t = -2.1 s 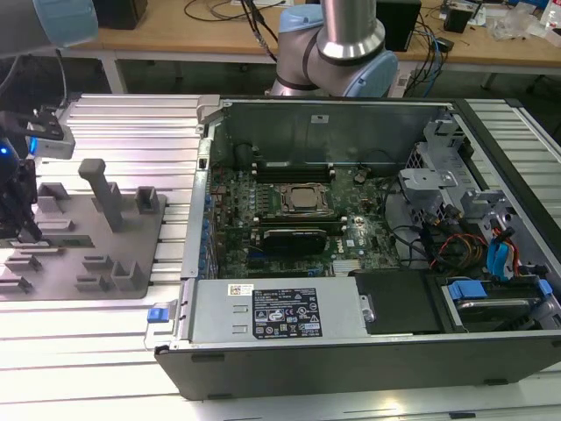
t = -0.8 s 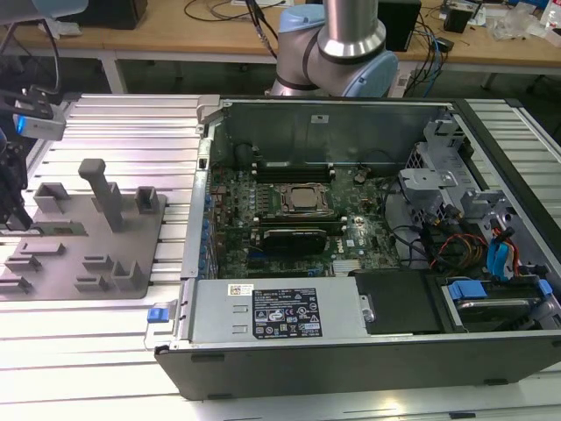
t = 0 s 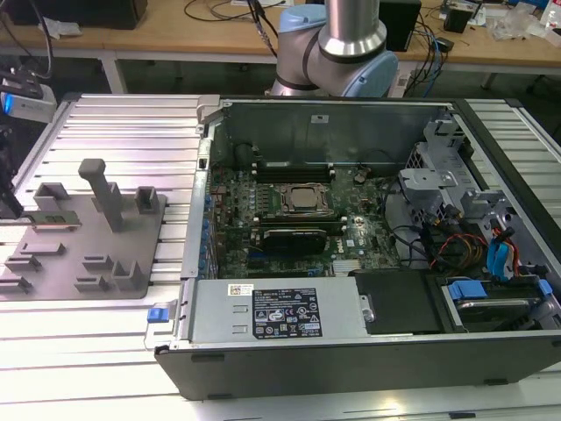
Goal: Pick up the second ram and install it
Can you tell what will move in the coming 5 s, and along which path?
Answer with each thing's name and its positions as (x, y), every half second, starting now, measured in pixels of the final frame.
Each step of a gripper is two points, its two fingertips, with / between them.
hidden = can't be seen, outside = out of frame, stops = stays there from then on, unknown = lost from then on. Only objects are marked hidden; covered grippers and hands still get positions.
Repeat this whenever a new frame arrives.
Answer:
green RAM stick: (31, 218) (28, 214) (25, 207) (22, 197) (21, 186) (19, 174) (16, 157) (13, 139) (11, 122) (10, 115) (13, 115)

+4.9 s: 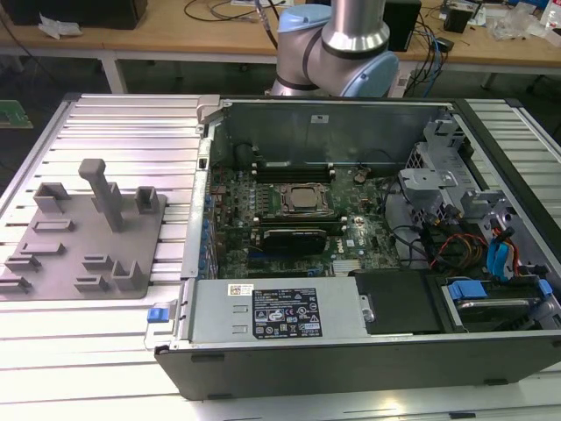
green RAM stick: (11, 115) (20, 114) (27, 114) (43, 114) (68, 114) (100, 114) (131, 115) (162, 115) (193, 116) (218, 117) (239, 121)
gripper: outside outside outside (6, 129)/(6, 129) (40, 130)/(40, 130) (71, 130)/(71, 130) (106, 131)/(106, 131) (133, 131)/(133, 131) (163, 132)/(163, 132) (200, 134)/(200, 134) (224, 139)/(224, 139)

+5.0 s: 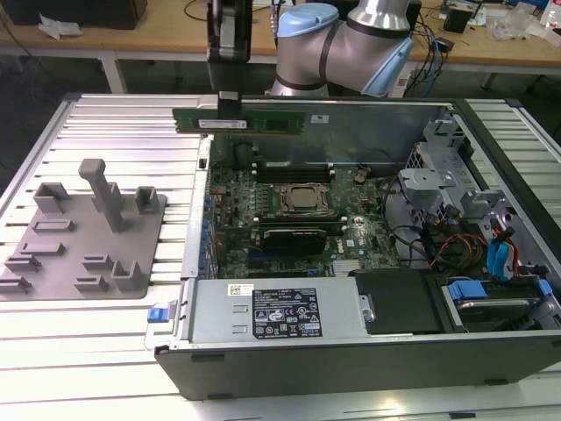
green RAM stick: (239, 121) (267, 128) (280, 132) (292, 135) (300, 138) (302, 141) (301, 145) (300, 150) (300, 156) (299, 161) (299, 167)
gripper: (224, 139)/(224, 139) (252, 146)/(252, 146) (264, 147)/(264, 147) (277, 151)/(277, 151) (285, 153)/(285, 153) (286, 153)/(286, 153) (286, 159)/(286, 159) (285, 166)/(285, 166) (284, 172)/(284, 172) (283, 177)/(283, 177) (282, 179)/(282, 179)

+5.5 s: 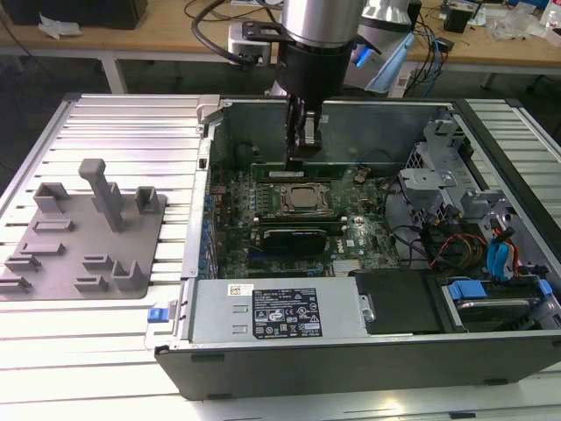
green RAM stick: (299, 172) (303, 178) (305, 183) (307, 188) (308, 189) (308, 190) (307, 192) (307, 194) (306, 196) (305, 198) (303, 200)
gripper: (284, 186)/(284, 186) (289, 192)/(289, 192) (290, 196)/(290, 196) (292, 201)/(292, 201) (293, 202)/(293, 202) (293, 204)/(293, 204) (292, 208)/(292, 208) (292, 208)/(292, 208) (292, 208)/(292, 208) (292, 208)/(292, 208) (288, 212)/(288, 212)

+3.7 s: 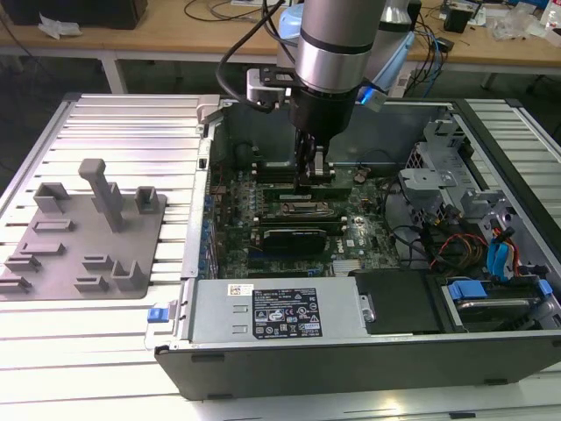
green RAM stick: (307, 195) (305, 197) (304, 199) (303, 200) (301, 202) (300, 205) (299, 208) stops
gripper: (292, 208)/(292, 208) (292, 208)/(292, 208) (292, 209)/(292, 209) (288, 214)/(288, 214) (286, 216)/(286, 216) (285, 219)/(285, 219) (284, 221)/(284, 221) stops

